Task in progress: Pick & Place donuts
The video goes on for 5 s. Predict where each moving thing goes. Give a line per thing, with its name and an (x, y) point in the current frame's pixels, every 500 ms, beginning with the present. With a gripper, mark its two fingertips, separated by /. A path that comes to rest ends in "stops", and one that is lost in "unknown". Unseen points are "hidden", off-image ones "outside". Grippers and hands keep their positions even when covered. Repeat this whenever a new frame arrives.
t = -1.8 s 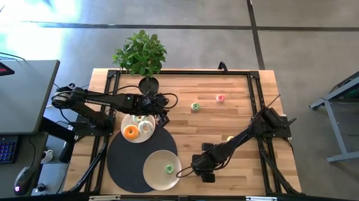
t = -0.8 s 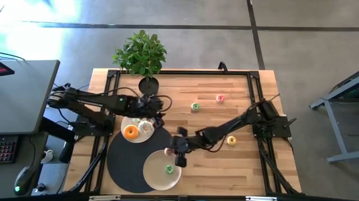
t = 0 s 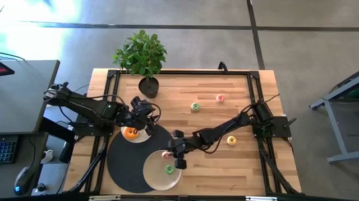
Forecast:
small orange donut: (166, 155) (157, 163) stops
small green donut: (195, 107) (195, 107) hidden hidden (179, 124) (174, 140) (169, 155) (165, 161) stops
robot's right gripper: (168, 155)/(168, 152) (176, 148)/(176, 144) (190, 119)/(191, 115) (192, 109)/(194, 106) (189, 114)/(189, 114) (174, 147)/(174, 147) (169, 160)/(169, 160) (167, 163)/(166, 159) (186, 156)/(186, 151) (234, 142)/(236, 138) (235, 139)/(238, 136)

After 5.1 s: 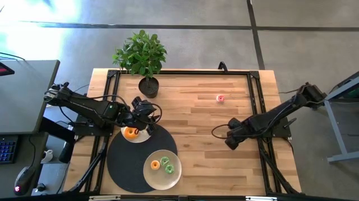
small yellow-orange donut: hidden hidden hidden (188, 139) (178, 146) (168, 154) (172, 159) stops
robot's left gripper: (157, 110)/(160, 115) (157, 110)/(160, 115) (157, 110)/(160, 115) (161, 119)/(164, 125) (168, 147)/(168, 154) (167, 149)/(168, 156) (168, 155)/(169, 161) (168, 155)/(168, 162) (169, 152)/(170, 158) stops
robot's right gripper: (233, 138)/(236, 135) (233, 142)/(235, 139) (221, 141)/(221, 141) (186, 138)/(186, 138) (170, 155)/(170, 154) (170, 158)/(169, 156) (172, 162)/(171, 157) (173, 160)/(173, 155) (197, 117)/(198, 113) (217, 100)/(220, 96) (217, 101)/(219, 99)

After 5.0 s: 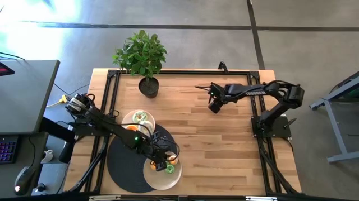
small pink donut: hidden hidden (191, 127) (172, 163) (163, 172) (162, 174) (164, 177) stops
robot's left gripper: (170, 149)/(171, 156) (170, 150)/(171, 156) (169, 142)/(170, 149) (167, 134)/(168, 141) (166, 135)/(168, 142) (166, 135)/(168, 142) (155, 125)/(157, 132) (139, 109)/(141, 116) (133, 107)/(134, 113) (140, 112)/(141, 119) (140, 112)/(141, 118)
robot's right gripper: (217, 101)/(219, 99) (217, 101)/(217, 101) (187, 127)/(187, 127) (175, 165)/(175, 165) (166, 175)/(165, 174) (167, 172)/(166, 167) (196, 135)/(196, 129) (221, 122)/(222, 118) (229, 120)/(229, 115) (229, 120)/(229, 115) (228, 125)/(227, 120)

